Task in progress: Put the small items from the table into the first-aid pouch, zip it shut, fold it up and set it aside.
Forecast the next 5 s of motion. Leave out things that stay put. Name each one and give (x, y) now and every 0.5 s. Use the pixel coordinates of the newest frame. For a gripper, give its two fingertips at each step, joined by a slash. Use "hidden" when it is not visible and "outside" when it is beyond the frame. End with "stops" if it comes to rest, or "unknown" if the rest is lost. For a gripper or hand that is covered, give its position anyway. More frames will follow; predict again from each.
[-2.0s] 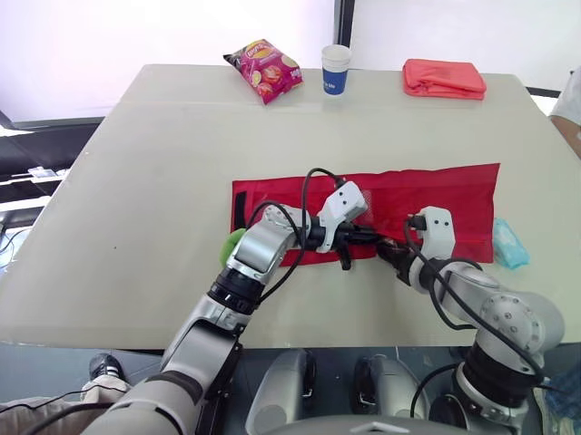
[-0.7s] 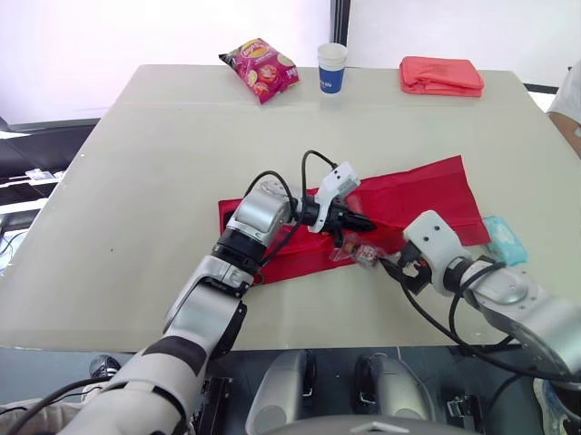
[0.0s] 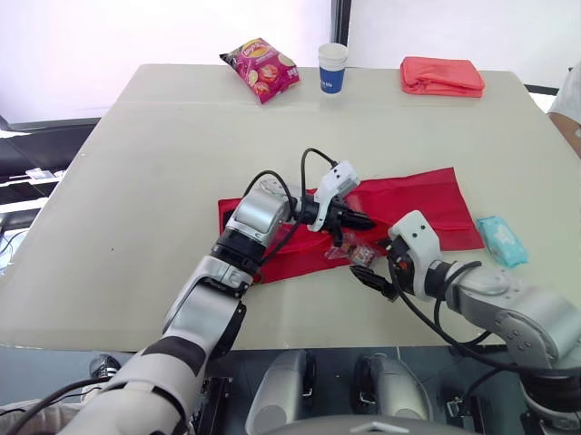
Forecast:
small clear plastic packet: (352, 251) (365, 247) (362, 250) (364, 250) (369, 246) (375, 243) (375, 243) (376, 240) (374, 236) (371, 232) (367, 228)
green ring zipper pull: hidden hidden (235, 269) (235, 269) (236, 269) (236, 269) (236, 269) (236, 269) (238, 276) (242, 287) (246, 299)
left gripper: (375, 222)/(375, 226) (376, 220)/(376, 224) (359, 220)/(363, 234) (353, 222)/(358, 237) (354, 225)/(358, 234) stops
right gripper: (350, 267)/(378, 242) (376, 256)/(379, 253) (366, 262)/(376, 254) (366, 260)/(376, 252) (371, 253)/(378, 246) (377, 246)/(381, 241) (367, 256)/(385, 239) (364, 253)/(383, 234) (365, 244)/(379, 229) (360, 240)/(374, 226) (356, 236)/(370, 223)

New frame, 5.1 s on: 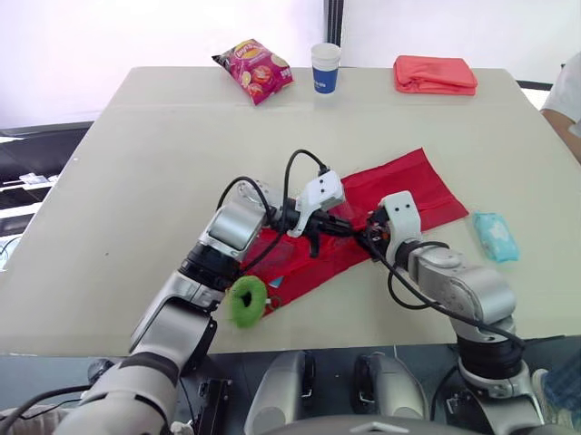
red first-aid pouch: (346, 231) (347, 232) (348, 232) (336, 227) (318, 210) (318, 207) (319, 207) (320, 207) (322, 206) (327, 206) (331, 206)
small clear plastic packet: (366, 227) (371, 230) (368, 221) (350, 208) (330, 197) hidden hidden hidden hidden hidden hidden
light blue tissue pack: (496, 237) (499, 239) (501, 240) (501, 240) (506, 242) (509, 244) stops
green ring zipper pull: (247, 301) (255, 311) (256, 311) (231, 290) hidden (196, 219) (198, 219) (199, 218) (201, 220) (204, 221) (206, 223)
left gripper: (355, 229)/(356, 234) (356, 231)/(357, 236) (358, 232)/(359, 236) (337, 225)/(338, 230) (310, 205)/(310, 210) (363, 196)/(365, 225) (384, 198)/(386, 234) (392, 213)/(392, 228) (398, 218)/(398, 222) (403, 214)/(404, 218) (408, 210)/(409, 215)
right gripper: (355, 236)/(369, 222) (372, 245)/(390, 233) (371, 236)/(377, 228) (389, 247)/(404, 226) (418, 260)/(447, 224) (464, 257)/(497, 219) (547, 271)/(567, 237) (565, 284)/(579, 250) (546, 278)/(564, 247) (515, 259)/(536, 236) (494, 245)/(514, 229)

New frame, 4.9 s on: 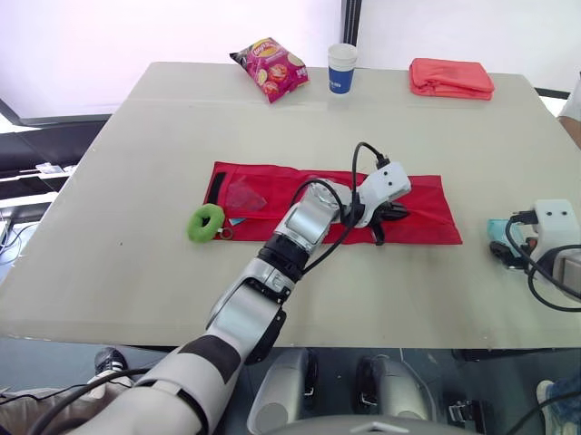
red first-aid pouch: (330, 206) (331, 206) (330, 208) (329, 209) (330, 220) (332, 226) (335, 228) (337, 232) (335, 234) (398, 235) (453, 236)
small clear plastic packet: hidden hidden hidden hidden hidden hidden hidden hidden (350, 222) (409, 223) (461, 223)
light blue tissue pack: (509, 243) (519, 239) (477, 234) (434, 229) (419, 231) (422, 233) (423, 230) (424, 223) (422, 223) (484, 216) (536, 210)
green ring zipper pull: (206, 223) (206, 224) (206, 226) (205, 229) (207, 248) (209, 260) (208, 257) (206, 255) (205, 262) (273, 270) (335, 278)
left gripper: (408, 210)/(409, 215) (409, 210)/(409, 215) (410, 214)/(411, 218) (412, 217)/(412, 222) (412, 223)/(413, 228) (412, 227)/(413, 232) (417, 231)/(418, 236) (425, 237)/(427, 244) (329, 217)/(337, 255) (309, 223)/(317, 260) (297, 223)/(304, 261)
right gripper: (490, 245)/(513, 227) (508, 244)/(520, 233) (465, 238)/(479, 228) (421, 233)/(437, 223) (406, 243)/(431, 232) (413, 256)/(436, 243) (423, 258)/(446, 244) (435, 256)/(465, 244) (438, 246)/(442, 242) (503, 240)/(507, 235) (557, 234)/(561, 228)

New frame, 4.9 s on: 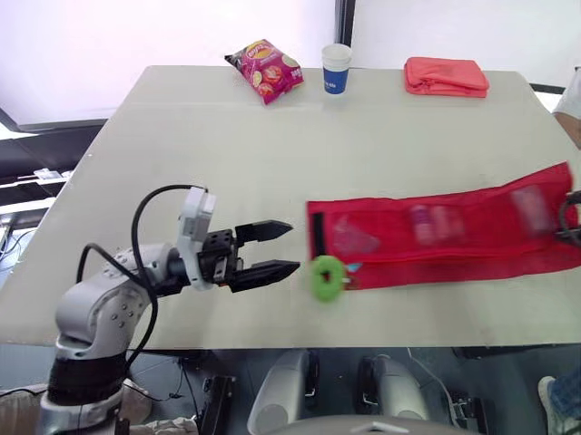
red first-aid pouch: (448, 236) (463, 237) (467, 242) (469, 240) (460, 236) (433, 230) (400, 220) (364, 207) (357, 206) stops
small clear plastic packet: (456, 223) (477, 224) (486, 228) (486, 228) (476, 225) (452, 218) (418, 208) (381, 199) (376, 198) stops
light blue tissue pack: (533, 210) (545, 214) (553, 227) (552, 225) (542, 221) (516, 213) (483, 204) (449, 199) (443, 199) stops
green ring zipper pull: (328, 277) (352, 280) (359, 280) (365, 278) (390, 270) (442, 251) (505, 232) (525, 232) (509, 233) stops
left gripper: (293, 227)/(300, 264) (319, 222)/(323, 252) (351, 237)/(351, 242) (361, 234)/(361, 238) (356, 231)/(356, 234) (330, 227)/(330, 230) (296, 219)/(296, 222) (256, 198)/(256, 202) (283, 172)/(296, 187) (314, 169)/(332, 196) (323, 187)/(338, 220)
right gripper: (555, 235)/(558, 229) (536, 237)/(547, 218) (468, 248)/(497, 198) (406, 266)/(434, 224) (389, 271)/(412, 239) (439, 255)/(452, 237) (497, 239)/(503, 232) (521, 238)/(525, 231) (516, 225)/(543, 221) (505, 221)/(540, 219) (483, 231)/(503, 228)

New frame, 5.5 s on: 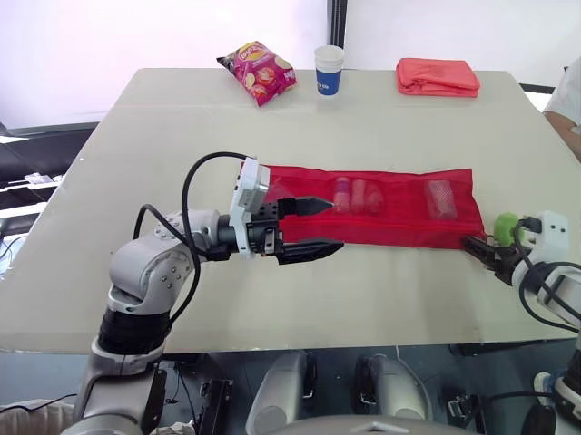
red first-aid pouch: (354, 207) (340, 203) (344, 200) (417, 198) (391, 197) (380, 201) (383, 200) (388, 199) (394, 197) (399, 196) (402, 198)
small clear plastic packet: (374, 198) (359, 194) (359, 191) (418, 192) hidden hidden hidden hidden hidden hidden hidden
light blue tissue pack: (440, 199) (425, 196) (424, 189) (484, 170) hidden hidden hidden hidden hidden hidden hidden
green ring zipper pull: (508, 230) (490, 225) (490, 215) (559, 187) (452, 189) (379, 215) (366, 222) (372, 221) (379, 219) (383, 220) (387, 222)
left gripper: (333, 205)/(344, 244) (334, 204)/(346, 243) (335, 202)/(348, 241) (334, 196)/(349, 235) (327, 195)/(342, 232) (307, 203)/(325, 230) (297, 219)/(305, 230) (304, 219)/(305, 223) (316, 205)/(317, 209) (333, 197)/(334, 201) (352, 193)/(353, 197)
right gripper: (461, 241)/(466, 237) (447, 229)/(451, 225) (452, 215)/(456, 211) (538, 190)/(542, 185) (436, 201)/(441, 195) (410, 234)/(425, 218) (427, 229)/(451, 190) (431, 219)/(459, 169) (432, 216)/(460, 167) (435, 217)/(465, 169) (439, 221)/(470, 172)

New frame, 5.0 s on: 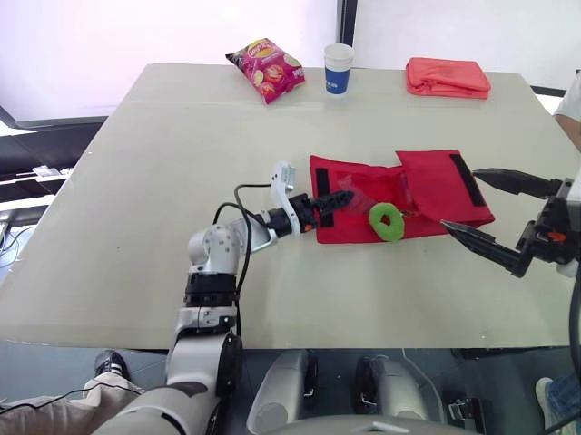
red first-aid pouch: (402, 198) (401, 201) (400, 205) (385, 205) (367, 205) (350, 205) (347, 207) (326, 206) (301, 204) (323, 206) (333, 210)
green ring zipper pull: (387, 222) (389, 226) (391, 229) (375, 229) (355, 228) (335, 227) (333, 231) (310, 229) (279, 227) (289, 227) (299, 245)
left gripper: (352, 193)/(353, 197) (343, 214)/(344, 218) (334, 235)/(334, 239) (319, 232)/(319, 235) (301, 222)/(302, 226) (284, 213)/(285, 217) (287, 226)/(288, 230) (263, 221)/(264, 225) (243, 204)/(244, 207) (299, 193)/(300, 196) (332, 222)/(333, 226)
right gripper: (439, 221)/(470, 172) (442, 223)/(473, 174) (444, 224)/(475, 175) (442, 227)/(471, 178) (438, 229)/(466, 180) (434, 232)/(460, 183) (432, 235)/(458, 186) (424, 233)/(448, 189) (404, 230)/(415, 205) (363, 219)/(368, 211) (351, 219)/(354, 214)

